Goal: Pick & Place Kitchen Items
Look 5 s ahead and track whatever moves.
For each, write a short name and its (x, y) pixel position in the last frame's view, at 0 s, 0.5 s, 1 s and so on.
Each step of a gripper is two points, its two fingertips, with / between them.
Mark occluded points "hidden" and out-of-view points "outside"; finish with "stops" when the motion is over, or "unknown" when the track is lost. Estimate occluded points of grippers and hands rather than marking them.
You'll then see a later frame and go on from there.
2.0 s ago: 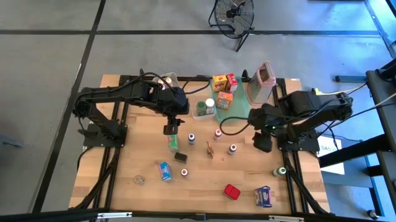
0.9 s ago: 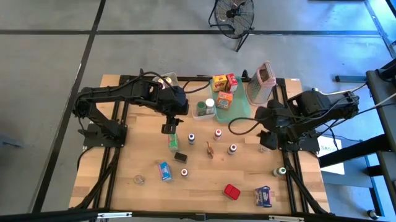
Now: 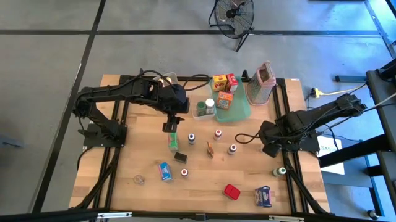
robot's left gripper: (186, 110)/(184, 120) (186, 111)/(185, 120) (186, 115)/(185, 124) (186, 118)/(185, 128) (184, 123)/(185, 133) (181, 134)/(180, 144) (159, 148)/(157, 159) (152, 160)/(147, 170) stops
robot's right gripper: (270, 147)/(275, 138) (268, 150)/(274, 142) (265, 151)/(271, 142) (257, 158)/(261, 149) (260, 170)/(259, 158) (248, 175)/(250, 163) (234, 191)/(240, 180) (232, 195)/(239, 185) (230, 196)/(237, 186) (229, 197)/(236, 186) (226, 194)/(234, 184)

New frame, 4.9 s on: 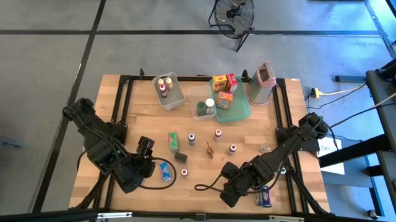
red-lidded spice tin: hidden (231, 192) (231, 192) (231, 192) hidden hidden hidden hidden hidden hidden (207, 122)
robot's left gripper: (154, 160)/(150, 170) (154, 160)/(150, 170) (154, 160)/(150, 170) (154, 160)/(150, 171) (154, 160)/(150, 171) (155, 160)/(151, 171) (158, 162)/(153, 172) (151, 159)/(146, 170) (143, 163)/(138, 173) (143, 150)/(139, 161) (144, 136)/(143, 148)
robot's right gripper: (227, 194)/(235, 184) (224, 193)/(232, 183) (218, 196)/(228, 182) (217, 201)/(225, 186) (225, 197)/(236, 184) (226, 198)/(236, 185) (228, 197)/(236, 185) (229, 195)/(234, 187) (226, 198)/(232, 190) (224, 179)/(229, 169) (209, 125)/(211, 115)

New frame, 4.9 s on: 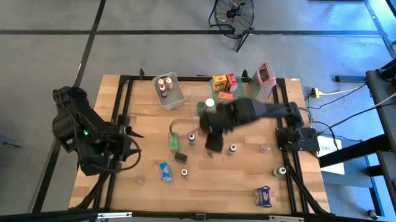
red-lidded spice tin: (207, 130) (205, 90) (204, 88) (206, 87) (206, 87) (205, 87) (207, 90) stops
robot's left gripper: (144, 137)/(142, 149) (146, 134)/(146, 146) (149, 121)/(152, 132) (152, 113)/(155, 124) (154, 110)/(155, 121) (159, 114)/(157, 125) (164, 125)/(160, 135) stops
robot's right gripper: (209, 135)/(212, 126) (207, 95)/(208, 86) (204, 91)/(207, 83) (207, 90)/(208, 83) (207, 90)/(207, 83) (206, 90)/(206, 83) (208, 95)/(208, 87) (207, 93)/(207, 85) (207, 94)/(207, 84) (207, 88)/(207, 76) (208, 86)/(210, 73)

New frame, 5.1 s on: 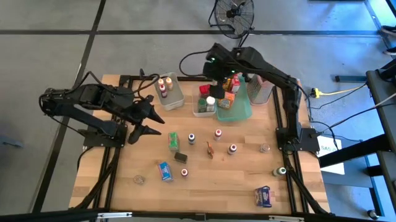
robot's left gripper: (164, 124)/(161, 134) (179, 123)/(176, 133) (185, 114)/(183, 123) (192, 126)/(189, 134) (193, 130)/(192, 139) stops
robot's right gripper: (208, 90)/(210, 76) (218, 115)/(215, 99) (234, 139)/(230, 118) (233, 164)/(228, 140) (241, 175)/(233, 151) stops

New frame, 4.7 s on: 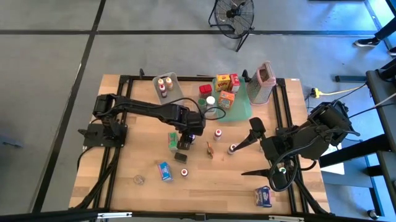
robot's left gripper: (193, 132)/(192, 140) (194, 133)/(192, 141) (193, 133)/(192, 141) (193, 134)/(192, 139) (192, 134)/(192, 139) (187, 122)/(187, 127) (175, 98)/(176, 103) (170, 80)/(172, 83) (172, 84)/(174, 87) (173, 82)/(175, 85) (173, 78)/(175, 81)
robot's right gripper: (242, 174)/(234, 151) (242, 174)/(234, 151) (242, 174)/(234, 151) (241, 175)/(234, 151) (244, 179)/(235, 155) (254, 190)/(243, 166) (265, 199)/(252, 176) (264, 192)/(252, 170) (263, 179)/(254, 157) (261, 176)/(253, 154) (260, 175)/(253, 153)

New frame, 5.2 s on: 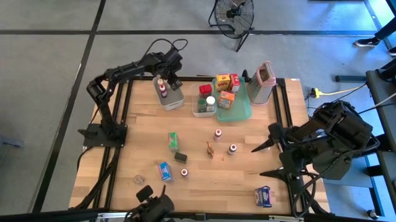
robot's left gripper: (171, 76)/(174, 80) (171, 75)/(174, 77) (171, 77)/(173, 79) (169, 75)/(173, 79) (171, 74)/(175, 78) (171, 67)/(177, 72) (171, 73)/(177, 80) (166, 108)/(175, 112) (163, 136)/(173, 140) (161, 140)/(172, 144) (164, 134)/(174, 140)
robot's right gripper: (260, 174)/(252, 152) (260, 173)/(252, 151) (258, 171)/(251, 149) (256, 168)/(249, 146) (255, 168)/(249, 146) (255, 167)/(249, 145) (256, 166)/(250, 144) (256, 165)/(250, 144) (255, 166)/(248, 146) (255, 172)/(247, 152) (256, 173)/(248, 153)

